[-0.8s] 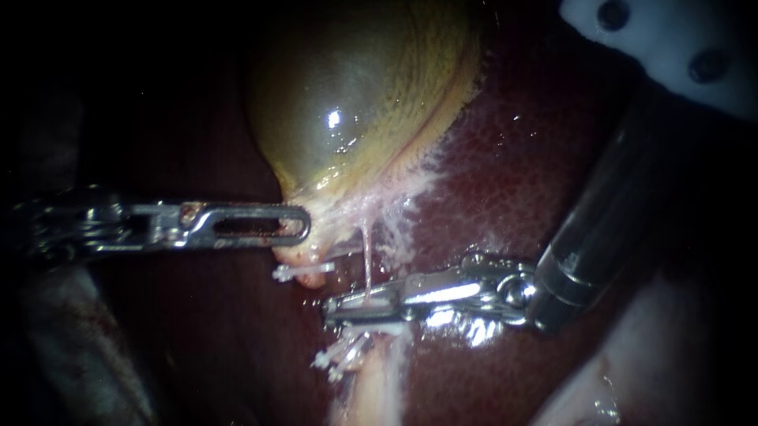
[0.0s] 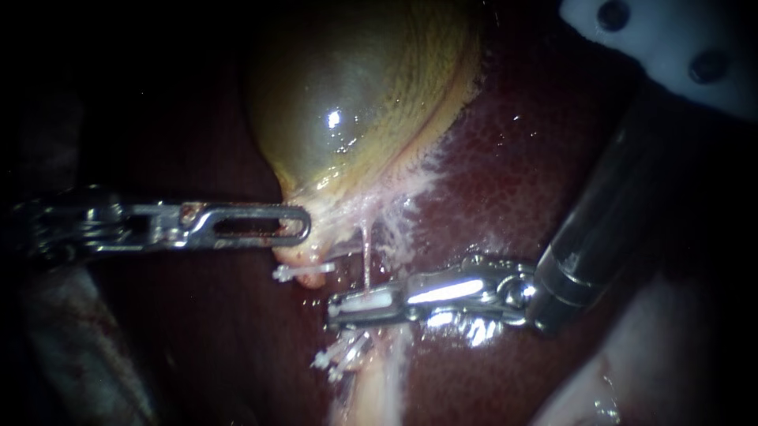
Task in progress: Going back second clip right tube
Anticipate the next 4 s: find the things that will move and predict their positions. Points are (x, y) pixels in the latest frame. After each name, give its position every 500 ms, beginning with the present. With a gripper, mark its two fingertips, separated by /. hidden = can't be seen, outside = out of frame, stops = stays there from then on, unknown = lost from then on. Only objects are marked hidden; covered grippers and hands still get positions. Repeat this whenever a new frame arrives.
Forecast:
yellow-green gallbladder: (356, 101) (358, 102) (358, 102) (358, 102) (359, 102) (365, 103) (373, 104) (381, 101) (381, 101)
white surgical clip: (361, 304) (365, 301) (366, 301) (371, 299) (372, 297) (378, 298) (387, 299) (397, 299) (398, 298)
white surgical clip: (303, 271) (306, 272) (306, 273) (306, 273) (306, 273) (319, 277) (341, 281) (365, 282) (368, 280)
left gripper: (309, 222)/(306, 230) (311, 224)/(308, 231) (311, 224)/(308, 231) (311, 224)/(308, 231) (311, 224)/(308, 231) (326, 229)/(323, 235) (349, 235)/(345, 241) (372, 234)/(367, 240) (373, 232)/(368, 238)
right gripper: (329, 310)/(328, 324) (335, 293)/(335, 330) (351, 276)/(353, 319) (383, 260)/(389, 306) (419, 247)/(418, 300) (439, 233)/(438, 292) (450, 221)/(451, 285) (447, 222)/(446, 287) (445, 224)/(444, 288)

